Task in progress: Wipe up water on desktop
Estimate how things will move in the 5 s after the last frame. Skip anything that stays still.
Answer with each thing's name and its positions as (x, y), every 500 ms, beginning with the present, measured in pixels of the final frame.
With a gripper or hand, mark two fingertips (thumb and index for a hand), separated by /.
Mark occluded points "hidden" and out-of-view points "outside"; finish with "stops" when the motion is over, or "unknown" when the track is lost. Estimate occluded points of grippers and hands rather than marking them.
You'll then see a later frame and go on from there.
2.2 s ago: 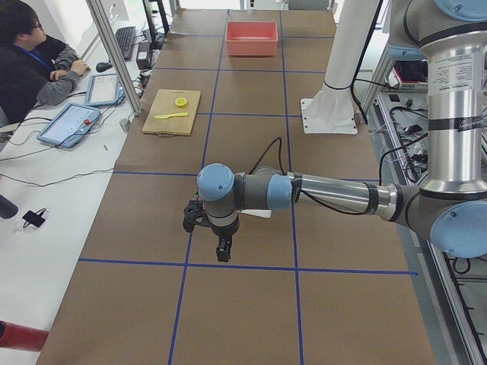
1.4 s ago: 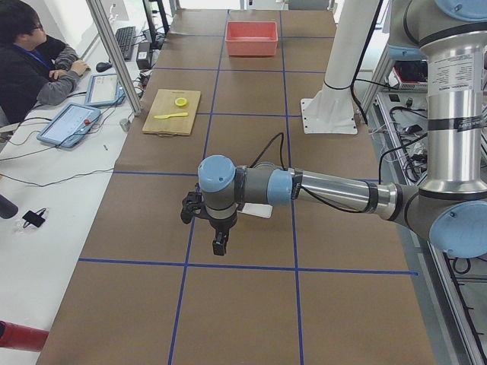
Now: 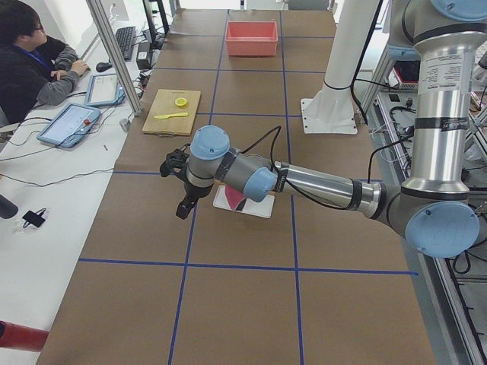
pink cloth: (237, 195) (237, 195) (237, 195) (235, 193) (233, 190) (231, 187) (225, 163) (218, 134) (225, 106) (244, 77) (254, 62)
robot's left gripper: (185, 216)/(200, 195) (209, 205)/(218, 184) (230, 198)/(236, 177) (234, 192)/(237, 183) (234, 188)/(235, 186) (231, 181)/(231, 180) (220, 160)/(220, 159) (213, 127)/(213, 126) (227, 89)/(227, 88) (239, 68)/(239, 67) (241, 62)/(241, 62)
robot's right gripper: (245, 13)/(244, 7) (242, 26)/(243, 19) (243, 28)/(244, 21) (242, 27)/(243, 21) (242, 27)/(243, 21) (242, 27)/(243, 20) (237, 34)/(236, 27) (239, 59)/(233, 51) (248, 73)/(240, 63) (244, 79)/(236, 68) (244, 85)/(237, 74)

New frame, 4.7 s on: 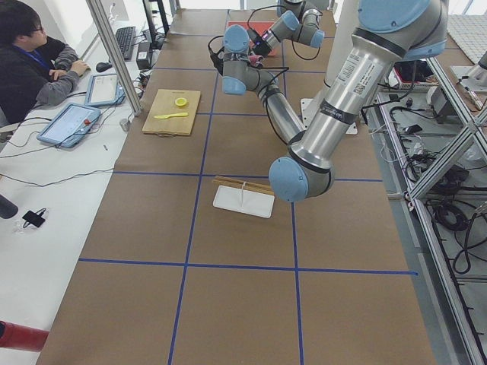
pink cloth: (253, 62) (254, 62) (255, 62) (257, 62) (259, 62) (258, 65) (253, 68) (245, 69) (241, 70) (244, 68) (248, 66)
hand on the left: (52, 71)/(50, 75) (53, 71)/(51, 76) (53, 70)/(51, 76) (51, 67)/(49, 74) (50, 63)/(48, 71) (87, 44)/(93, 46) (107, 32)/(118, 30) (97, 33)/(106, 30) (84, 33)/(90, 29) (63, 30)/(63, 24) (42, 27)/(37, 19)
robot's left gripper: (241, 63)/(241, 63) (242, 62)/(242, 61) (244, 61)/(243, 60) (248, 62)/(247, 61) (250, 63)/(250, 62) (249, 69)/(246, 61) (230, 94)/(226, 73) (205, 139)/(206, 118) (192, 199)/(200, 177) (188, 240)/(200, 216) (188, 244)/(201, 219)
robot's right gripper: (243, 82)/(236, 71) (246, 87)/(239, 77) (249, 89)/(241, 78) (247, 88)/(240, 78) (244, 87)/(240, 81) (243, 84)/(243, 84) (239, 78)/(239, 78) (234, 77)/(234, 76) (242, 74)/(242, 74) (251, 70)/(250, 70) (253, 66)/(253, 66)

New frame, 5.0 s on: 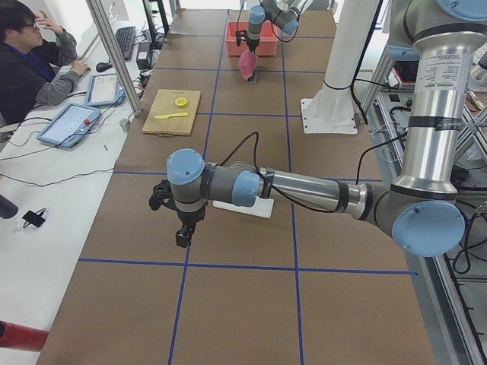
pink cloth: (248, 66) (245, 80) (242, 94) (242, 99) (246, 89) (250, 79) (252, 83) (253, 90) (253, 70) (253, 44) (253, 18)
hand on the left: (41, 27)/(35, 18) (39, 23)/(33, 13) (38, 19)/(31, 8) (37, 18)/(31, 6) (39, 20)/(33, 10) (41, 22)/(36, 14) (41, 20)/(35, 11) (39, 17)/(34, 7) stops
robot's left gripper: (188, 244)/(201, 219) (188, 244)/(200, 220) (188, 245)/(200, 221) (188, 246)/(200, 221) (188, 245)/(200, 221) (189, 250)/(200, 225) (205, 265)/(213, 239) (212, 265)/(217, 238) (211, 265)/(216, 237) stops
robot's right gripper: (253, 66)/(253, 66) (246, 83)/(246, 83) (248, 104)/(249, 104) (256, 94)/(256, 94) (262, 65)/(262, 65) (261, 74)/(261, 74) (264, 93)/(264, 93) (263, 95)/(263, 95) (266, 74)/(266, 73) (257, 46)/(257, 45) (259, 19)/(259, 19)

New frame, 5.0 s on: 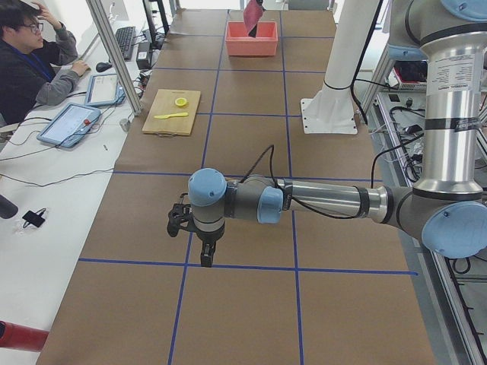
pink cloth: (253, 17) (259, 15) (258, 26) (256, 36) stops
hand on the left: (39, 17)/(32, 4) (38, 17)/(31, 4) (37, 16)/(29, 4) (36, 16)/(27, 5) (35, 15)/(26, 6) (37, 18)/(29, 10) (39, 23)/(31, 15) (41, 27)/(33, 20) (43, 32)/(35, 25) (41, 30)/(34, 23) (39, 28)/(32, 20)
robot's right gripper: (260, 18)/(260, 18) (267, 16)/(266, 16) (266, 22)/(265, 20) (262, 23)/(260, 16) (259, 15)/(259, 8) stops

